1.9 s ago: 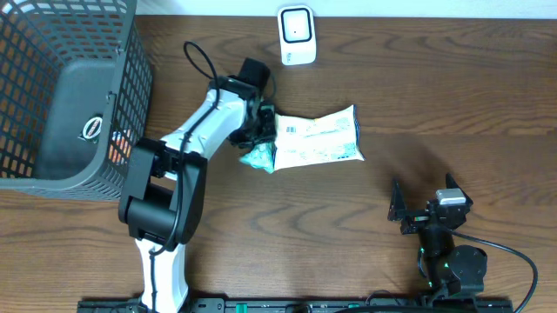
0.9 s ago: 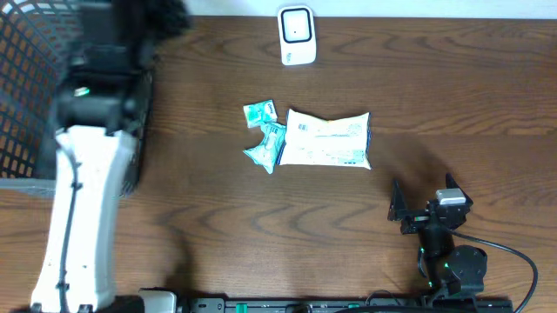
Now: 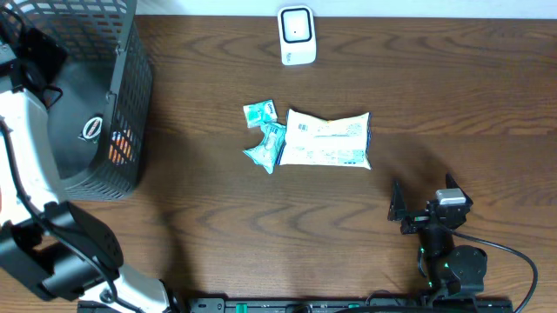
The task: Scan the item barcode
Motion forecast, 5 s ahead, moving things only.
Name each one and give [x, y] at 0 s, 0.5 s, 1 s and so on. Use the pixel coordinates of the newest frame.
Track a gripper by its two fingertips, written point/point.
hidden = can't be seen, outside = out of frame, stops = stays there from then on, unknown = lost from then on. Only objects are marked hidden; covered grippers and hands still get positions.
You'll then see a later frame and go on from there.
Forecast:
robot's left gripper: [29, 94]/[52, 54] [60, 126]/[82, 89] [81, 137]/[102, 102] [87, 149]/[105, 118] [91, 144]/[102, 125] [61, 115]/[72, 91] [3, 59]/[11, 25] [188, 21]/[209, 3] [271, 58]/[296, 55] [273, 87]/[295, 85] [275, 75]/[298, 74]

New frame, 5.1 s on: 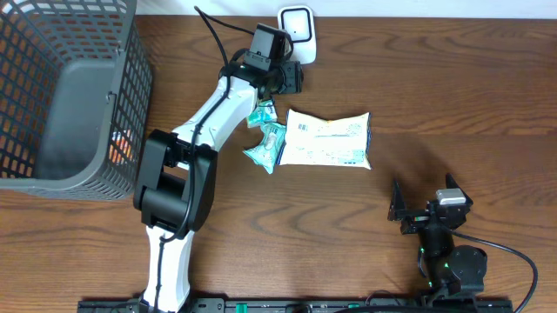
robot's left gripper: [276, 78]/[298, 76] [276, 88]/[308, 87] [215, 16]/[255, 7] outside outside [25, 128]/[59, 104] [68, 163]/[98, 143] [90, 165]/[118, 150] [89, 156]/[117, 145] [99, 159]/[126, 148] [98, 154]/[120, 147]

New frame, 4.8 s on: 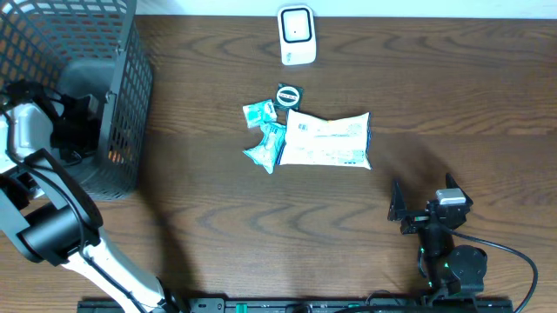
small orange tissue pack: [118, 148] [114, 148] [48, 83] [131, 36] [289, 34] [324, 70] [326, 89] [321, 98] stops
robot's left gripper: [97, 154]/[126, 144] [108, 149]/[110, 149] [36, 86]/[38, 84] outside [291, 33]/[293, 33] [316, 68]/[318, 68] [317, 81]/[322, 81] [313, 89]/[329, 89] [296, 89]/[323, 90] [149, 113]/[203, 107] [62, 202]/[119, 166]

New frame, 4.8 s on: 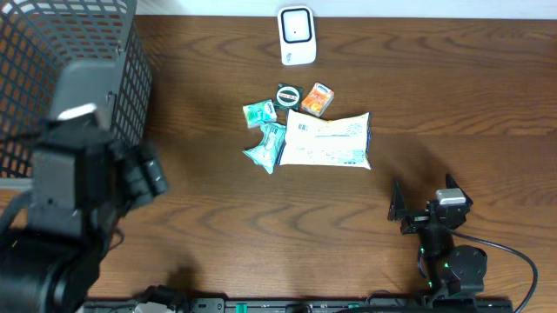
robot's left gripper: [86, 172]/[142, 151] [45, 208]/[94, 162] [105, 149]/[159, 132] [177, 129]/[221, 131] [163, 131]/[210, 133] stops
robot's right gripper: [396, 180]/[444, 175] [396, 180]/[444, 175] [396, 180]/[444, 175] [396, 180]/[444, 175] [396, 180]/[444, 175] [396, 180]/[444, 175] [394, 180]/[441, 175] [366, 197]/[398, 176] [420, 198]/[455, 167] [426, 140]/[485, 116] [365, 104]/[409, 94]

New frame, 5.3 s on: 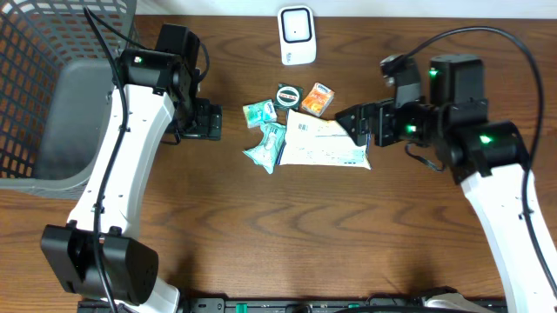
large white snack bag: [326, 140] [326, 140] [326, 140] [323, 140] [319, 137] [316, 137] [313, 136] [311, 136] [309, 136] [309, 136] [323, 139]
robot's right gripper: [335, 117]/[373, 108] [350, 134]/[362, 135] [353, 172]/[354, 172] [362, 160]/[362, 160] [348, 103]/[348, 103] [333, 164]/[333, 164] [342, 148]/[342, 148] [335, 115]/[338, 116] [282, 138]/[291, 136] [270, 149]/[294, 143] [305, 168]/[322, 163]

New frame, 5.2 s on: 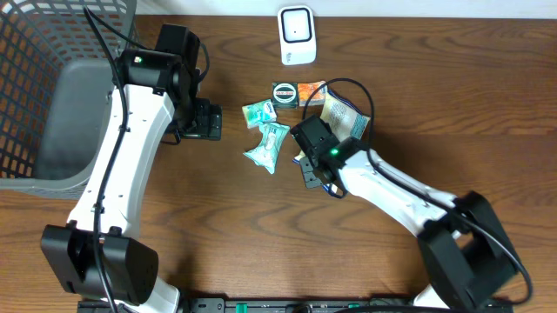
large white snack bag: [332, 141] [331, 144] [327, 146] [322, 146] [320, 146] [320, 146] [322, 147] [323, 148] stops
robot's right gripper: [313, 171]/[330, 167] [301, 132]/[318, 129] [294, 167]/[307, 164] [286, 196]/[299, 193] [308, 153]/[322, 149] [309, 115]/[320, 113] [310, 127]/[324, 125] [325, 130]/[340, 128] [319, 171]/[328, 169] [319, 132]/[334, 131] [309, 128]/[326, 127]

